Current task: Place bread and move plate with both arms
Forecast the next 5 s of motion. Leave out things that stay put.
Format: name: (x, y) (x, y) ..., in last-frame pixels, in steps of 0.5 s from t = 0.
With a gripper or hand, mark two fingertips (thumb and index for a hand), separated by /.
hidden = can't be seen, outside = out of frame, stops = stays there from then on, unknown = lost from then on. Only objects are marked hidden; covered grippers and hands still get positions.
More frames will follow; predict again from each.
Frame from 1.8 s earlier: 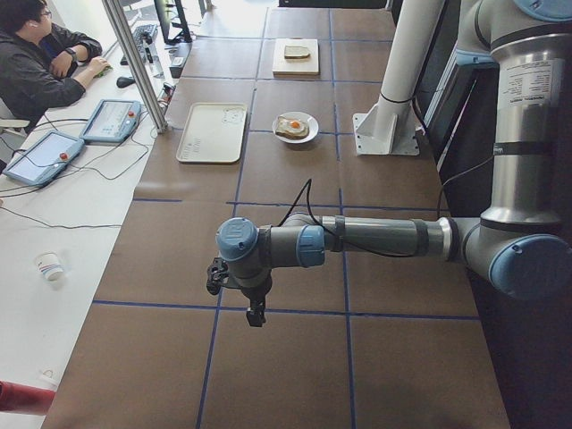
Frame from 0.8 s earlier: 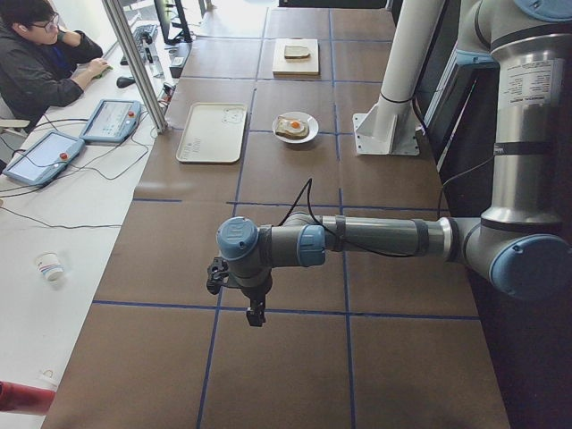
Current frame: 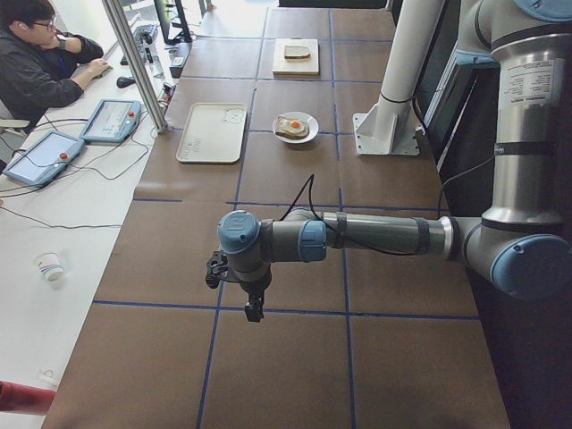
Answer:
hand on the left: (53, 38)/(43, 44) (55, 37)/(46, 39) (57, 35)/(50, 35) (58, 34)/(53, 31) (59, 34)/(53, 31) (59, 34)/(54, 31) (59, 34)/(54, 31) (59, 34)/(54, 31) (59, 34)/(54, 31) (57, 35)/(50, 35) (54, 35)/(46, 37)
robot's right gripper: (282, 8)/(283, 2) (286, 16)/(288, 11) (292, 32)/(294, 27) (295, 43)/(296, 36) (296, 48)/(297, 42) (297, 51)/(297, 45) (298, 54)/(298, 49) (298, 54)/(298, 50) (297, 53)/(298, 51) stops

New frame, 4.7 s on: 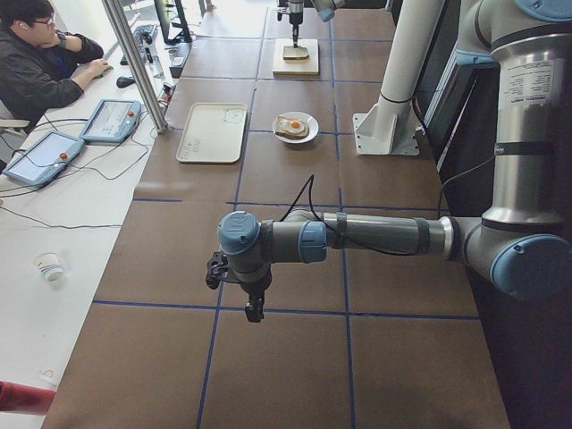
plain bread slice: (296, 52) (289, 49) (283, 47) (270, 63) (285, 95) (295, 115) (296, 121) stops
robot's left gripper: (261, 316)/(267, 285) (261, 317)/(267, 285) (261, 317)/(267, 286) (261, 318)/(267, 287) (262, 320)/(268, 288) (263, 321)/(268, 289) (263, 321)/(268, 289) (262, 320)/(268, 289) (260, 317)/(266, 285) (246, 292)/(255, 262) (245, 235)/(250, 207)
robot's right gripper: (297, 52)/(297, 51) (292, 45)/(292, 45) (280, 39)/(280, 39) (273, 58)/(273, 59) (290, 94)/(290, 94) (299, 109)/(299, 109) (298, 113)/(298, 113) (296, 116)/(296, 116) (288, 106)/(289, 106) (273, 81)/(277, 80) (261, 67)/(265, 61)

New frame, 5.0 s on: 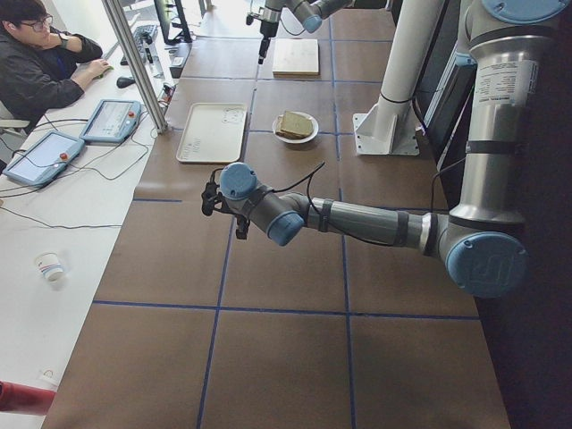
plain bread slice: (297, 123) (297, 123) (297, 123) (297, 123) (297, 123) (297, 123) (297, 123) (297, 123) (297, 122) (296, 117) (276, 111)
white round plate: (295, 128) (295, 128) (295, 128) (295, 128) (295, 128) (295, 128) (295, 128) (295, 128) (295, 127) (295, 122) (276, 116)
toast with fried egg: (292, 127) (292, 127) (292, 127) (292, 127) (292, 127) (292, 127) (292, 127) (292, 127) (292, 126) (292, 121) (273, 115)
robot's left gripper: (245, 236)/(250, 208) (248, 191)/(247, 166) (267, 166)/(261, 144) (289, 158)/(284, 141) (296, 150)/(293, 139) (298, 148)/(295, 139) (300, 148)/(297, 139) (301, 146)/(299, 138) (303, 144)/(301, 137) (303, 134)/(302, 132) (295, 123)/(294, 121)
robot's right gripper: (261, 67)/(265, 62) (263, 53)/(262, 43) (270, 32)/(267, 23) (277, 23)/(274, 15) (277, 22)/(274, 14) (279, 22)/(277, 14) stops

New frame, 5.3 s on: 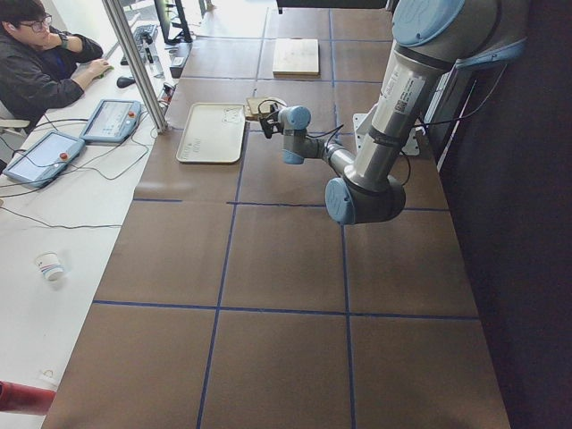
plain bread slice: (263, 107) (231, 116) (209, 123) stops
white round plate: (264, 113) (232, 123) (211, 130) stops
toast with fried egg: (261, 112) (229, 122) (207, 129) stops
robot's left gripper: (275, 121)/(274, 120) (234, 130)/(234, 129) (226, 134)/(226, 133) (226, 141)/(222, 136) (237, 148)/(226, 130) (246, 174)/(243, 155) (233, 223)/(238, 202) (230, 285)/(239, 257) (258, 312)/(264, 280) (264, 317)/(269, 285) (259, 323)/(265, 290)
robot's right gripper: (282, 18)/(281, 11) (287, 15)/(286, 8) (288, 14)/(287, 7) (288, 14)/(287, 7) (288, 14)/(287, 7) (288, 14)/(287, 7) (288, 10)/(287, 3) stops

